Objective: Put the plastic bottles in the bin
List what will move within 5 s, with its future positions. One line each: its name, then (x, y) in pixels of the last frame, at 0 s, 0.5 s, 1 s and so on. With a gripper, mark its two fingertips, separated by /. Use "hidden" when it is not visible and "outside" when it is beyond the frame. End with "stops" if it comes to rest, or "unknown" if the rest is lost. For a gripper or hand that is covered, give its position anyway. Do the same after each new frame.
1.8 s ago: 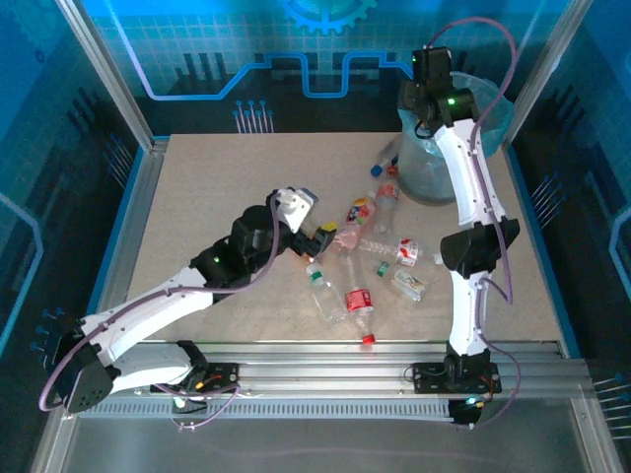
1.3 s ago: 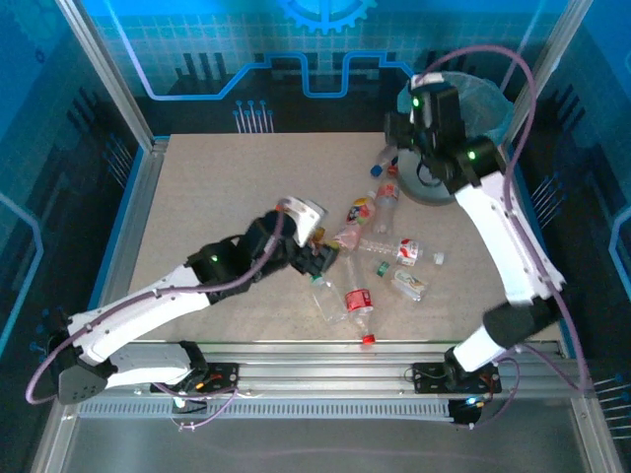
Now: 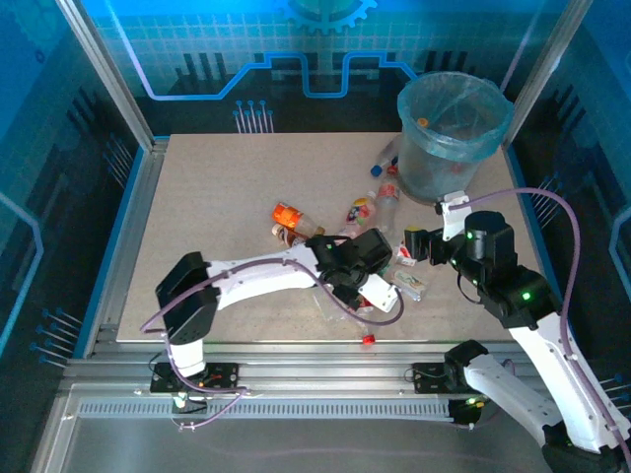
large clear cola bottle with red label: (357, 295) (357, 293) (359, 288) (361, 285) (359, 286) (358, 285) (365, 260) (373, 236) (364, 217) (367, 218) (368, 208)
clear bottle with green neck label: (326, 294) (326, 294) (326, 294) (326, 294) (325, 295) (317, 298) stops
robot's left gripper: (379, 267)/(360, 296) (375, 264)/(354, 289) (377, 255)/(357, 281) (374, 256)/(356, 283) (369, 260)/(351, 287) (362, 271)/(346, 294) (361, 270)/(350, 288) (369, 227)/(367, 250) (355, 211)/(364, 228) (360, 216)/(370, 232) (362, 217)/(372, 233)
robot's right gripper: (411, 228)/(444, 218) (416, 224)/(449, 216) (414, 222)/(446, 215) (413, 222)/(444, 215) (412, 222)/(443, 215) (412, 222)/(443, 216) (412, 223)/(443, 217) (417, 211)/(448, 205) (412, 195)/(437, 189) (397, 191)/(416, 189) (396, 194)/(408, 193)

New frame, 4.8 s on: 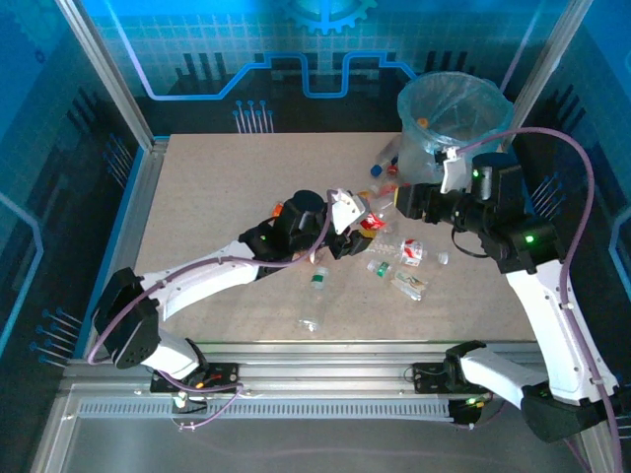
large clear cola bottle with red label: (369, 219) (367, 192) (378, 141) hidden (416, 102) (425, 128) (431, 154) (432, 166) stops
translucent bin with blue liner: (451, 137) (451, 137) (451, 137) (451, 137) (451, 137) (450, 139) (447, 142) (444, 147) stops
robot's left gripper: (362, 216)/(372, 233) (356, 212)/(370, 233) (323, 178)/(355, 207) (319, 177)/(352, 204) (322, 181)/(355, 207) (322, 182)/(354, 207) (322, 182)/(354, 208) (322, 183)/(354, 208) (318, 183)/(351, 207) (286, 210)/(319, 221) (291, 282)/(327, 294)
robot's right gripper: (397, 192)/(415, 191) (398, 189)/(400, 189) (394, 126)/(400, 125) (432, 40)/(441, 40) (424, 84)/(432, 84) (426, 103)/(433, 103) (417, 125)/(423, 125) (410, 129)/(426, 130) (423, 102)/(448, 105) (383, 150)/(409, 147) (364, 190)/(389, 183)

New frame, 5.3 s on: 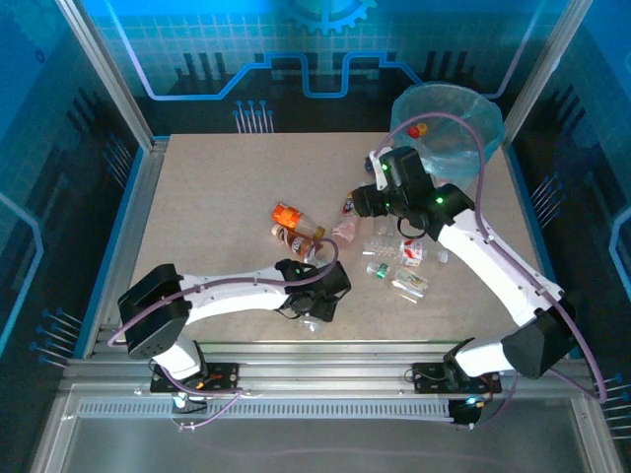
large clear cola bottle with red label: (434, 169) (434, 169) (434, 169) (434, 169) (434, 169) (434, 169) (433, 170) (432, 171) (431, 171) (429, 163) (427, 151)
clear bottle with green neck label: (314, 300) (313, 281) (312, 262) (311, 243) (313, 238) (359, 142) hidden hidden hidden hidden hidden
robot's left gripper: (295, 299)/(324, 308) (298, 304)/(317, 309) (297, 243)/(314, 255) (304, 242)/(319, 258) (304, 238)/(319, 254) (298, 211)/(332, 245) (305, 205)/(339, 238) (288, 204)/(324, 233) (283, 205)/(319, 233) (280, 205)/(317, 232) (263, 202)/(302, 216)
robot's right gripper: (360, 196)/(385, 189) (358, 199)/(382, 191) (345, 202)/(365, 188) (329, 213)/(339, 198) (323, 211)/(327, 203) (353, 126)/(367, 119) (411, 75)/(428, 74) (421, 110)/(436, 109) (424, 129)/(437, 131) (419, 137)/(441, 139) (406, 111)/(437, 115)

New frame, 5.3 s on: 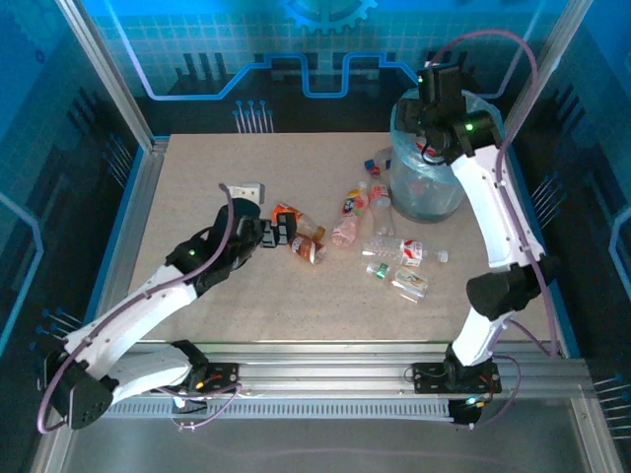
brown coffee bottle: (302, 244) (302, 244) (297, 246) hidden (283, 212) (301, 200) (340, 159) (379, 118) hidden hidden hidden
bottle with orange label and cap: (298, 222) (298, 222) (300, 219) (308, 215) (308, 214) (309, 214) (306, 215) (303, 217) (304, 219) stops
robot's left gripper: (251, 215)/(288, 216) (280, 252)/(311, 238) (293, 264)/(317, 250) (285, 258)/(302, 250) (277, 233)/(297, 240) (279, 235)/(295, 250) (281, 237)/(298, 255) (283, 191)/(317, 219) (298, 172)/(332, 191) (291, 174)/(326, 191) (291, 176)/(325, 191)
robot's right gripper: (407, 112)/(439, 115) (368, 168)/(399, 163) (385, 182)/(416, 178) (383, 185)/(413, 182) (341, 195)/(360, 183) (302, 212)/(312, 193) (295, 203)/(299, 198) (361, 117)/(372, 113) (418, 88)/(430, 86) (411, 98)/(423, 94) (430, 121)/(441, 119)

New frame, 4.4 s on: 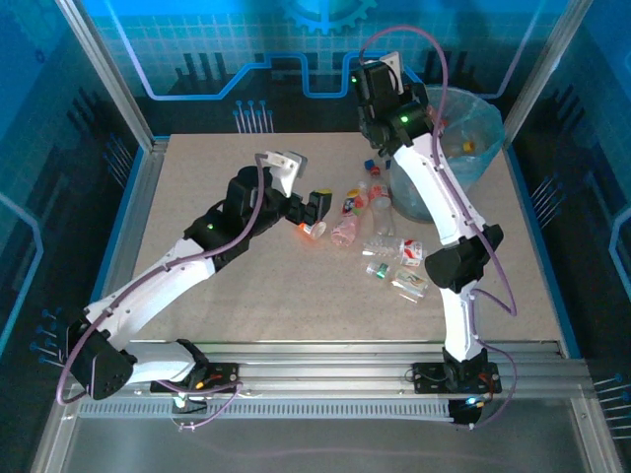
bottle with orange label and cap: (305, 221) (303, 223) (303, 224) (303, 224) (303, 224) (303, 224) (303, 224) (303, 224) (300, 223) (297, 190) (298, 175)
robot's left gripper: (292, 174)/(326, 191) (291, 175)/(325, 191) (292, 177)/(326, 193) (293, 178)/(327, 193) (295, 179)/(329, 195) (297, 182)/(330, 197) (283, 189)/(316, 194) (281, 225)/(310, 214) (293, 238)/(314, 229) (292, 222)/(310, 218) (279, 189)/(298, 197)
robot's right gripper: (409, 97)/(420, 93) (425, 114)/(436, 112) (440, 140)/(451, 139) (435, 144)/(457, 145) (423, 135)/(448, 139) (408, 122)/(436, 125) (334, 140)/(360, 134) (334, 169)/(359, 161) (362, 173)/(387, 168) (360, 174)/(386, 170) (349, 164)/(372, 157)

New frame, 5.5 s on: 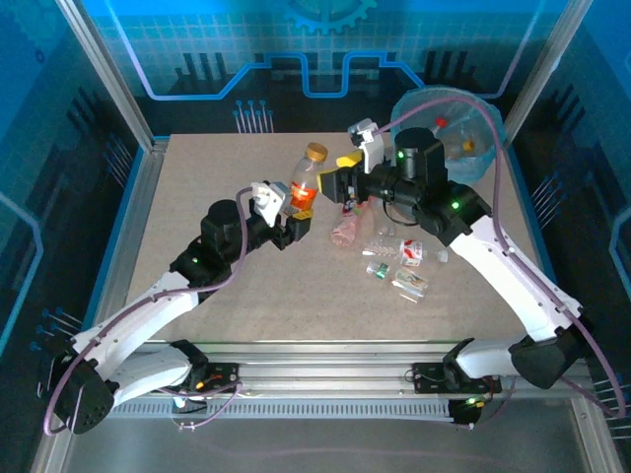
bottle with orange label and cap: (306, 181) (311, 186) (314, 188) (375, 130) hidden hidden hidden hidden hidden hidden hidden
robot's left gripper: (294, 195)/(311, 210) (299, 200)/(314, 216) (297, 197)/(317, 220) (290, 189)/(319, 215) (293, 192)/(322, 217) (293, 192)/(322, 217) (295, 194)/(323, 220) (296, 196)/(324, 221) stops
robot's right gripper: (319, 175)/(338, 163) (309, 176)/(325, 165) (315, 171)/(325, 165) (375, 116)/(391, 114) (406, 88)/(422, 86) (419, 111)/(434, 108) (434, 139)/(449, 138) (434, 139)/(448, 140) (439, 146)/(452, 148) (433, 143)/(457, 147) (432, 140)/(465, 149)

